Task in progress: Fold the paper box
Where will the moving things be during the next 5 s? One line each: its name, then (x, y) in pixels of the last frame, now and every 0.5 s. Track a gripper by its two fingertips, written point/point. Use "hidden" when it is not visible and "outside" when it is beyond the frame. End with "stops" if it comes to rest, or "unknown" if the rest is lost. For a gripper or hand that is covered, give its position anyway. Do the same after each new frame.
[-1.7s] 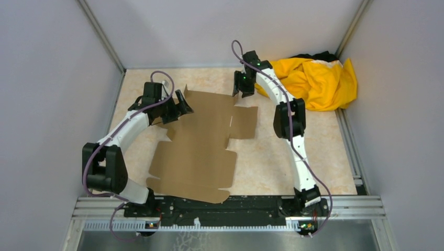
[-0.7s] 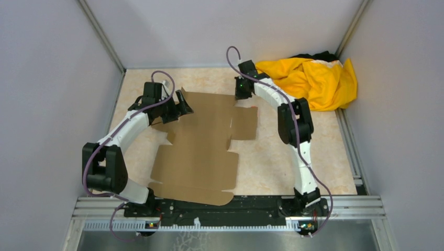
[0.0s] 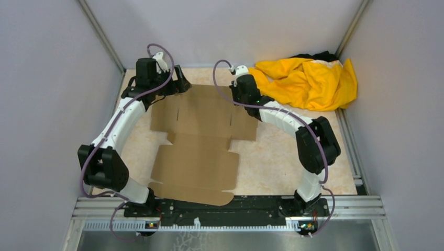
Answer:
brown cardboard box blank: (200, 144) (201, 144) (200, 146) (200, 148) (200, 151) (200, 154) (199, 156) (199, 152) (201, 148) stops
robot's left gripper: (174, 88)/(191, 85) (173, 87)/(191, 88) (184, 79)/(200, 83) (187, 90)/(202, 88) (188, 101)/(202, 92) (187, 113)/(202, 104) (195, 109)/(200, 106) (196, 111)/(198, 110) (196, 114)/(198, 113) (196, 118)/(197, 118) (186, 124)/(202, 119)
robot's right gripper: (235, 95)/(235, 95) (237, 96)/(237, 96) (235, 106)/(235, 106) (239, 112)/(239, 112) (238, 118)/(238, 118) (238, 124)/(238, 124) (239, 126)/(239, 126) (233, 129)/(240, 124) (226, 100)/(239, 90) (235, 103)/(245, 102) (242, 105)/(252, 107)

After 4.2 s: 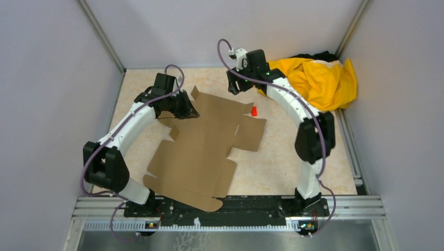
brown cardboard box blank: (201, 148) (201, 148) (201, 148) (201, 148) (201, 148) (201, 147) (202, 146) (202, 151) (200, 157) (189, 157) (190, 155)
robot's left gripper: (198, 115)/(199, 115) (191, 123)/(200, 120) (186, 124)/(202, 120) (185, 124)/(202, 119) (185, 124)/(202, 119) (185, 125)/(201, 120) (189, 108)/(205, 102) (188, 100)/(203, 93) (185, 115)/(200, 105) (195, 110)/(195, 109) (197, 111)/(197, 111)
robot's right gripper: (229, 90)/(239, 85) (239, 104)/(249, 105) (247, 104)/(257, 106) (248, 104)/(257, 106) (246, 105)/(251, 106) (244, 108)/(244, 108) (246, 106)/(246, 106) (245, 115)/(245, 115) (238, 125)/(238, 125) (239, 129)/(239, 129) (233, 133)/(243, 126)

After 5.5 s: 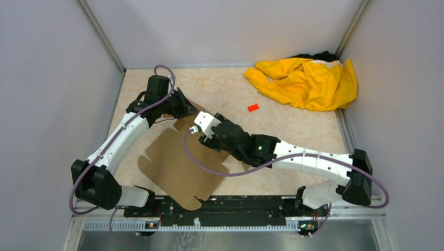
brown cardboard box blank: (190, 155) (190, 155) (191, 155) (200, 150) (212, 145) (213, 146) (212, 147) stops
robot's left gripper: (198, 111)/(198, 111) (198, 111)/(199, 110) (197, 112)/(201, 109) (185, 100)/(195, 93) (172, 99)/(180, 92) (182, 104)/(187, 97) (186, 95)/(189, 91) (199, 95)/(202, 93) (198, 104)/(201, 103) (196, 110)/(199, 110) (196, 112)/(198, 113)
robot's right gripper: (211, 135)/(219, 123) (217, 129)/(221, 122) (221, 122)/(221, 122) (230, 121)/(230, 121) (246, 124)/(246, 124) (246, 124)/(246, 124) (244, 127)/(244, 127) stops

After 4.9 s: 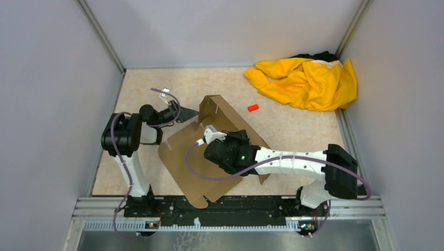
robot's left gripper: (196, 111)/(198, 112) (196, 113)/(199, 115) (200, 113)/(205, 116) (197, 114)/(205, 117) (194, 115)/(202, 118) (190, 114)/(200, 117) (192, 114)/(201, 117) (195, 114)/(204, 118) (196, 111)/(206, 115) (198, 111)/(207, 116) (203, 115)/(210, 119)
robot's right gripper: (244, 130)/(244, 130) (241, 131)/(241, 131) (240, 132)/(240, 132) (239, 132)/(239, 132) (236, 133)/(236, 133) (234, 136)/(234, 136) (234, 137)/(234, 137) (233, 137)/(233, 137) (232, 137)/(232, 137) stops

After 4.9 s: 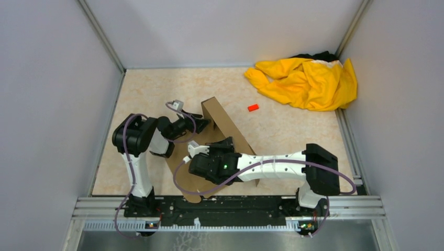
brown cardboard box blank: (208, 150) (210, 149) (211, 148) (213, 146) (218, 143) (231, 138) (239, 135) stops
robot's left gripper: (202, 115)/(210, 119) (205, 115)/(209, 117) (203, 114)/(212, 117) (210, 110)/(217, 114) (212, 109)/(218, 113) (215, 109)/(221, 113) (216, 108)/(222, 112) (209, 100)/(217, 105) (195, 111)/(207, 112) (193, 121)/(205, 120) (195, 121)/(206, 120)
robot's right gripper: (230, 137)/(230, 137) (228, 137)/(228, 137) (226, 137)/(226, 137) (226, 138)/(226, 138) (226, 140)/(228, 136) (229, 132)/(234, 125) (237, 125)/(244, 119) (274, 109)/(283, 109) (281, 115)/(291, 118) (277, 115)/(287, 118) (279, 112)/(280, 113)

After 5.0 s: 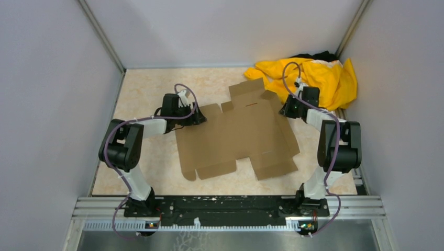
brown cardboard box blank: (238, 132) (239, 129) (232, 137) (232, 136) (234, 138) (239, 144) stops
robot's left gripper: (196, 121)/(207, 120) (201, 124)/(212, 123) (205, 126)/(215, 124) (204, 125)/(213, 124) (191, 103)/(200, 99) (199, 94)/(206, 91) (216, 96)/(220, 99) (214, 106)/(217, 110) (213, 110)/(215, 114) (215, 111)/(217, 115) (215, 113)/(217, 118)
robot's right gripper: (279, 112)/(280, 112) (260, 93)/(260, 93) (251, 103)/(251, 103) (258, 102)/(258, 102) (256, 109)/(256, 109) (251, 107)/(251, 107) (247, 107)/(247, 107) (247, 107)/(247, 107) stops

